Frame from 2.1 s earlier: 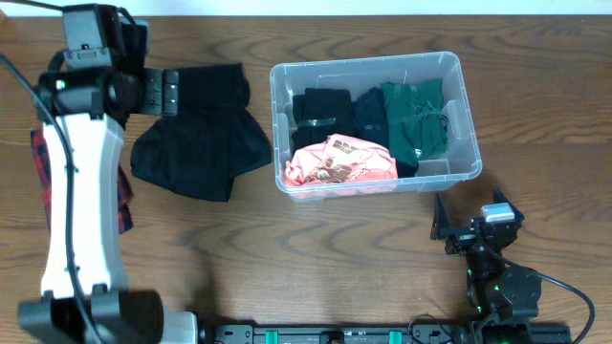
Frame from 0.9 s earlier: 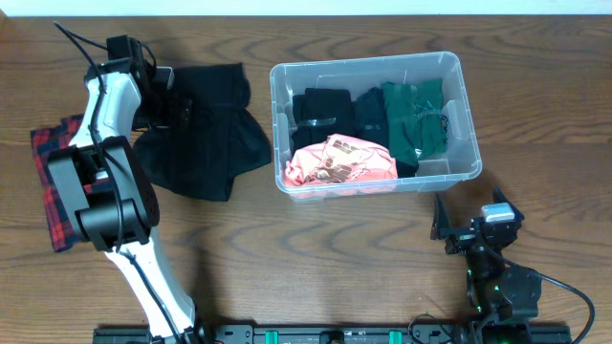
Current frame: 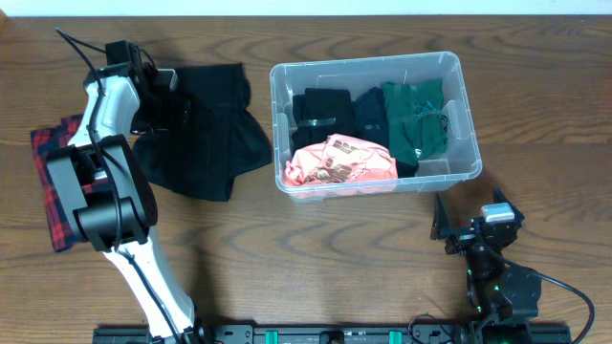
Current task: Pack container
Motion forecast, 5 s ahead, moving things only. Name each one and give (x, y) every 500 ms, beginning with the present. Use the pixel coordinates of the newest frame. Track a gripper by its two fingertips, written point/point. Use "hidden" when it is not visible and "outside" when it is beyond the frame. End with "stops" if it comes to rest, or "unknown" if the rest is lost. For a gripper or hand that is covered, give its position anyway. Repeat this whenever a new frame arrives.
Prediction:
black garment: (198, 133) (199, 135) (200, 138) (201, 141) (201, 141) (200, 140) (200, 139) (192, 119) (178, 88) (261, 77) (348, 103)
robot's left gripper: (159, 125)/(191, 129) (176, 129)/(186, 130) (178, 130)/(181, 130) (152, 134)/(190, 139) (151, 128)/(191, 134) (156, 130)/(194, 134) (180, 132)/(189, 133) (178, 131)/(181, 131) (150, 75)/(154, 76) (259, 56)/(263, 60) (335, 86)/(336, 91)

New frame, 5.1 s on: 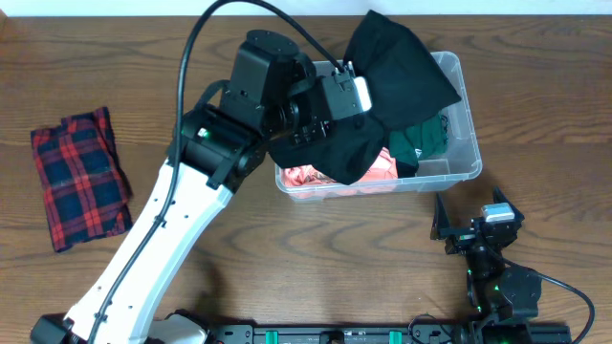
black garment: (365, 108) (367, 115) (370, 123) (370, 125) (371, 125) (370, 124) (365, 118) stops
robot's left gripper: (338, 86)/(339, 91) (350, 97)/(350, 102) (359, 107)/(359, 112) (362, 113)/(362, 117) (367, 118)/(367, 122) (376, 89)/(375, 136) (352, 43)/(369, 76) (332, 50)/(332, 50) (323, 89)/(324, 90) (306, 42)/(308, 43) (141, 65)/(144, 65)

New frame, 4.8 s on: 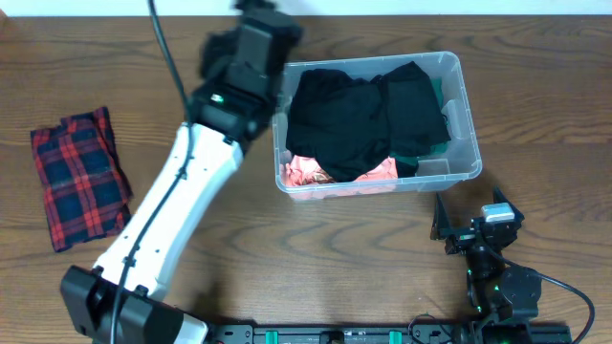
red plaid shirt: (81, 179) (81, 179) (81, 179) (81, 179) (81, 179) (81, 179) (81, 179) (81, 179) (81, 179) (81, 178) (91, 154)
robot's left gripper: (211, 38)/(213, 39) (70, 114)/(84, 109) (65, 152)/(89, 139) (76, 169)/(109, 154) (91, 175)/(126, 165) (90, 174)/(125, 165) (94, 173)/(121, 168) (91, 174)/(119, 170) (93, 175)/(111, 173) (98, 172)/(101, 172) (88, 145)/(91, 145)

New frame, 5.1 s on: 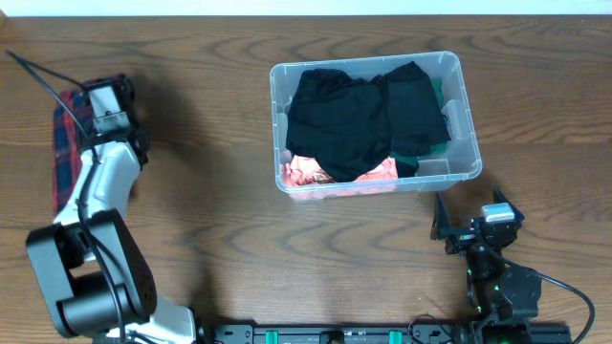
red plaid shirt: (94, 148) (187, 128) (281, 109) (358, 96) (369, 111) (373, 125) (373, 131) stops
robot's left gripper: (92, 136)/(95, 136) (157, 79)/(160, 80) (296, 84)/(298, 86) (349, 107)/(350, 110) (363, 117)/(364, 120) (354, 117)/(367, 153) (366, 117)/(381, 163) (379, 127)/(380, 128) (362, 109)/(363, 109) (359, 92)/(360, 93) (361, 122)/(362, 123)

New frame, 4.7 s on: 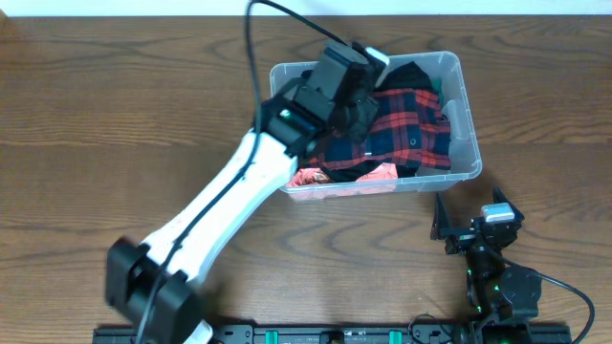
robot's left gripper: (366, 102)/(367, 103) (360, 124)/(360, 124) (362, 101)/(363, 102) (384, 99)/(385, 100) (388, 121)/(389, 122) (374, 96)/(375, 96) (298, 86)/(299, 86) (183, 61)/(208, 62) (144, 66)/(198, 64) (144, 66)/(198, 64) (147, 75)/(200, 73)

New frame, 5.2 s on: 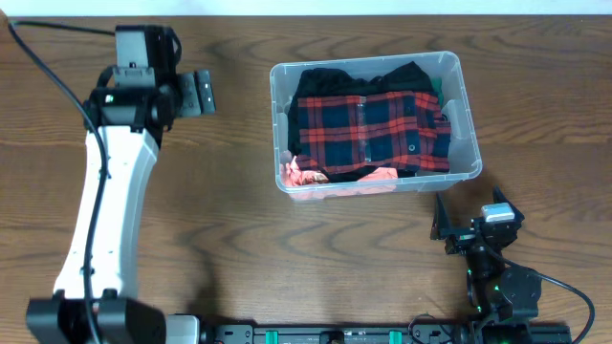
robot's left gripper: (149, 95)/(201, 94) (159, 157)/(209, 155) (173, 177)/(221, 176) (172, 188)/(220, 187) (169, 189)/(218, 188) stops

